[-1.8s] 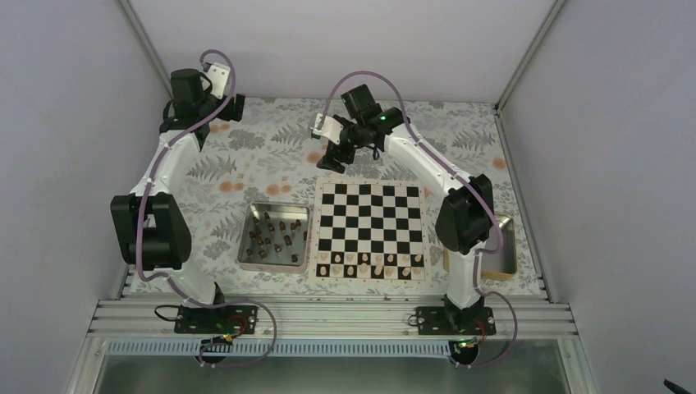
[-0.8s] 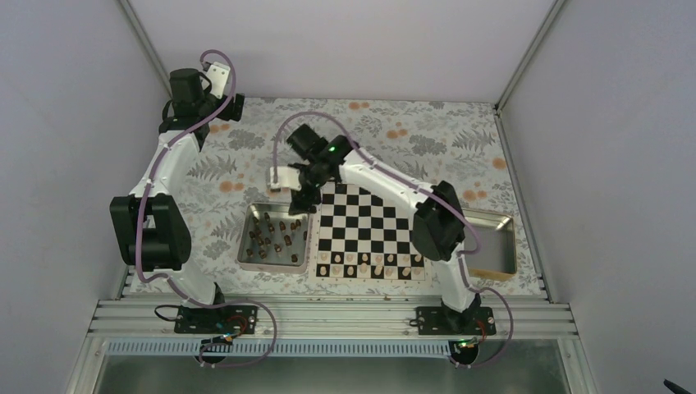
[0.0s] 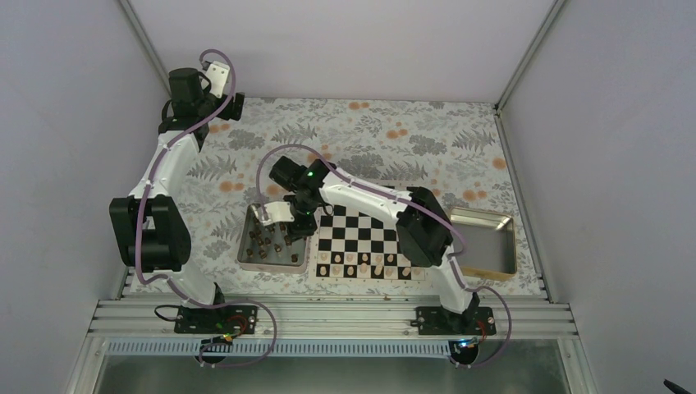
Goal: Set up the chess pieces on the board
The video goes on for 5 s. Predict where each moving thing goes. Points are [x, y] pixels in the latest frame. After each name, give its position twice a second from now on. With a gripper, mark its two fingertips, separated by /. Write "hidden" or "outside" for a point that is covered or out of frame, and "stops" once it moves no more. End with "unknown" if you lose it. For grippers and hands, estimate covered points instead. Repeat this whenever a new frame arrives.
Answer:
dark chess king: [287, 239] hidden hidden hidden [328, 183] [369, 172] [374, 184] [376, 189] stops
robot's right gripper: [292, 241]/[288, 224] [290, 252]/[286, 237] [286, 246]/[285, 243] [282, 212]/[281, 209] [343, 162]/[344, 159] [368, 169]/[369, 166] [373, 182]/[375, 180] [375, 187]/[376, 185] stops

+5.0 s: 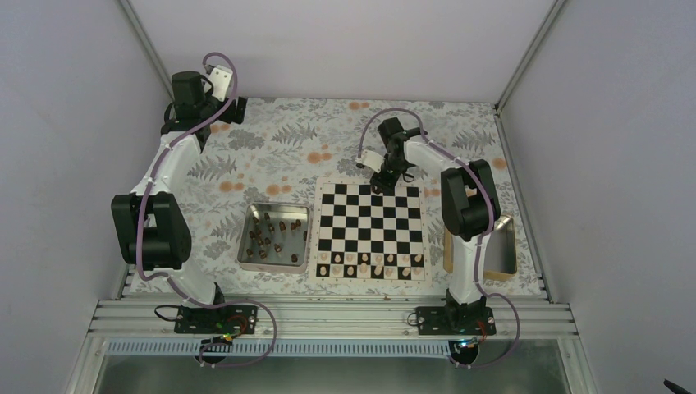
dark chess bishop: [283, 225] [283, 225] [283, 225] [283, 225] [283, 225] hidden hidden [383, 177] [386, 185] [394, 184] [391, 188]
robot's right gripper: [375, 191]/[379, 183] [354, 169]/[359, 155] [292, 207]/[292, 191] [279, 225]/[277, 211] [281, 233]/[279, 221] [281, 229]/[281, 227] [301, 172]/[302, 170] [380, 171]/[381, 169] [385, 181]/[386, 180] [393, 180]/[394, 178] [390, 185]/[391, 183]

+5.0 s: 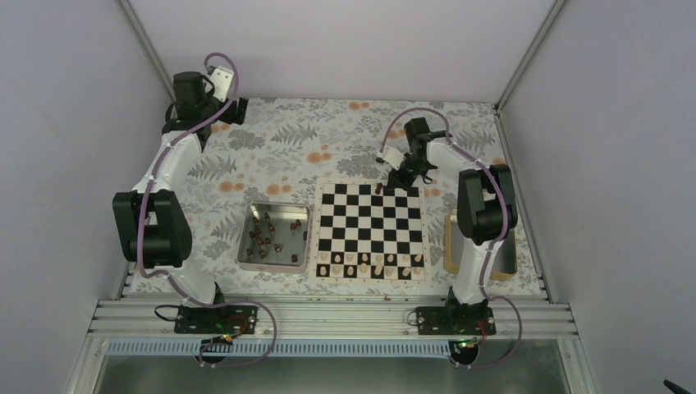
dark chess knight: [278, 248] [278, 248] [278, 248] [278, 248] [278, 248] [278, 248] [278, 248] [278, 248] [278, 246] hidden [402, 180]
robot's right gripper: [390, 185]/[391, 184] [390, 188]/[391, 186] [388, 190]/[391, 186] [390, 179]/[395, 171] [298, 173]/[298, 160] [281, 232]/[280, 220] [278, 246]/[276, 235] [276, 253]/[275, 242] [276, 249]/[276, 246] [297, 195]/[297, 192] [394, 153]/[396, 150]

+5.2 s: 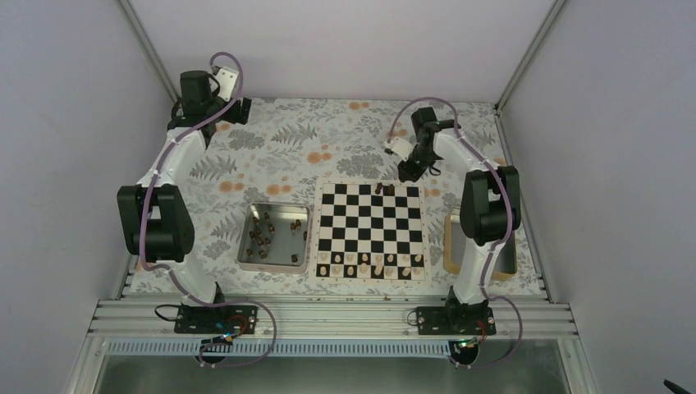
robot's right gripper: [401, 178]/[403, 176] [401, 189]/[403, 187] [400, 186]/[402, 184] [400, 190]/[403, 187] [398, 171]/[405, 163] [301, 168]/[303, 153] [278, 221]/[277, 208] [273, 235]/[272, 224] [270, 233]/[269, 221] [271, 233]/[271, 228] [276, 218]/[276, 215]

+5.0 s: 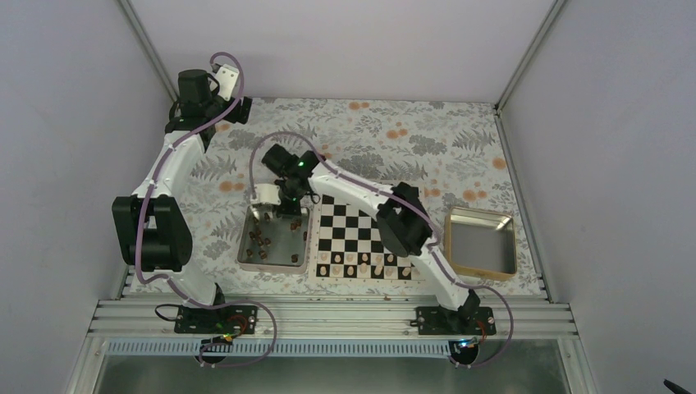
robot's right gripper: [277, 216]/[277, 212] [375, 144]/[377, 141] [413, 178]/[416, 176] [414, 187]/[417, 184] [413, 192]/[415, 190] [412, 193]/[417, 188] [396, 142]/[403, 132] [277, 198]/[278, 184] [258, 234]/[255, 220] [255, 243]/[253, 231] [257, 246]/[255, 235]

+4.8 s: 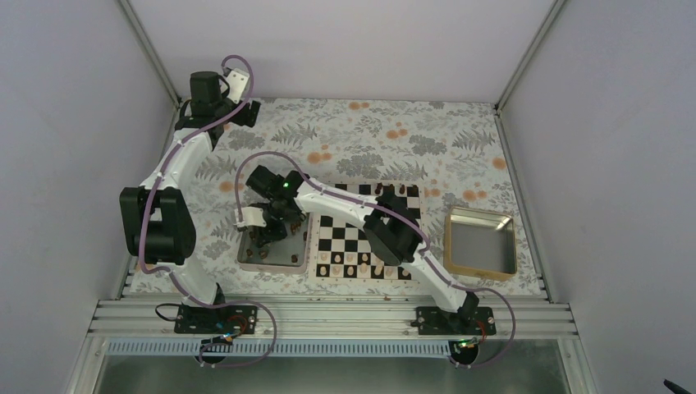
dark chess queen: [260, 241] [260, 241] [261, 239] [271, 214] [332, 156] [352, 173] [361, 183] [364, 188] stops
robot's right gripper: [258, 247]/[256, 236] [258, 245]/[256, 235] [258, 240]/[257, 236] [267, 217]/[267, 213] [327, 151]/[328, 148] [354, 170]/[355, 168] [361, 182]/[362, 180] stops

